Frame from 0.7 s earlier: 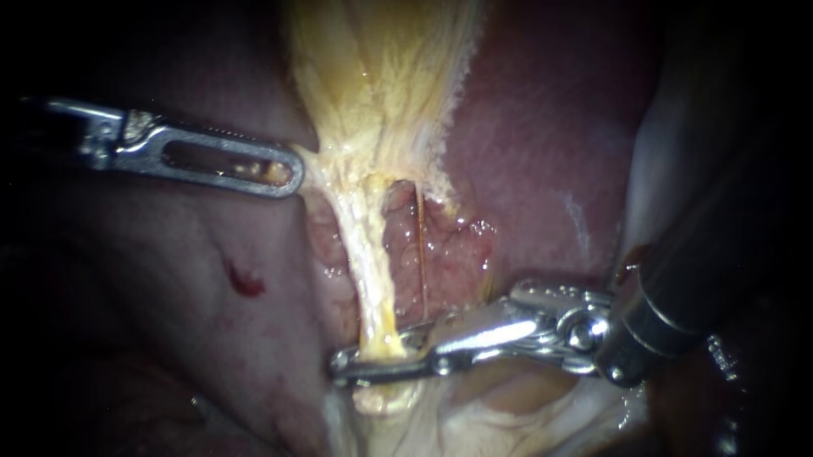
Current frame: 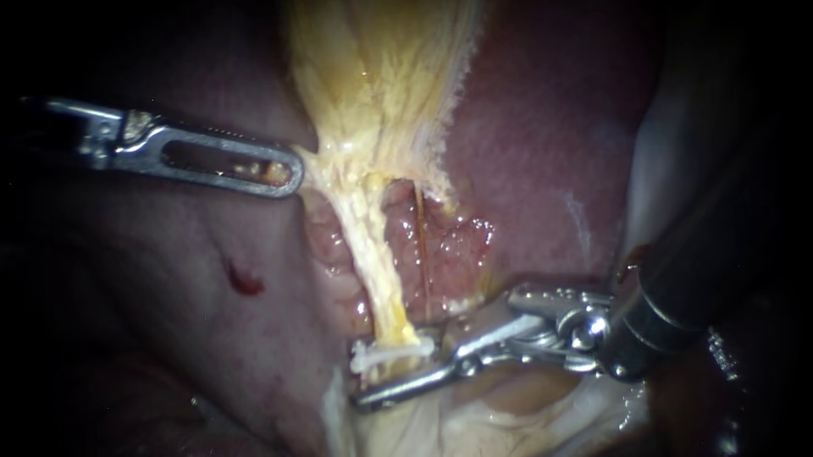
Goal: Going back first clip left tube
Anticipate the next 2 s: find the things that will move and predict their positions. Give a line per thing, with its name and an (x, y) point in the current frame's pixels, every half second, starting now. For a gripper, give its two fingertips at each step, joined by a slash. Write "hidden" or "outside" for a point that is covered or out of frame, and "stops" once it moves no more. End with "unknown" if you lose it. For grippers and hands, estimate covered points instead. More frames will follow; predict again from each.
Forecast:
white surgical clip: (391, 352) (367, 329) (370, 329) stops
left gripper: (302, 171)/(300, 176) (302, 171)/(300, 176) (324, 182)/(321, 187) (346, 192)/(342, 197) (367, 202)/(363, 207)
right gripper: (353, 344)/(356, 404) (365, 292)/(363, 357) (404, 268)/(405, 338) (443, 245)/(446, 319) (483, 221)/(488, 300)

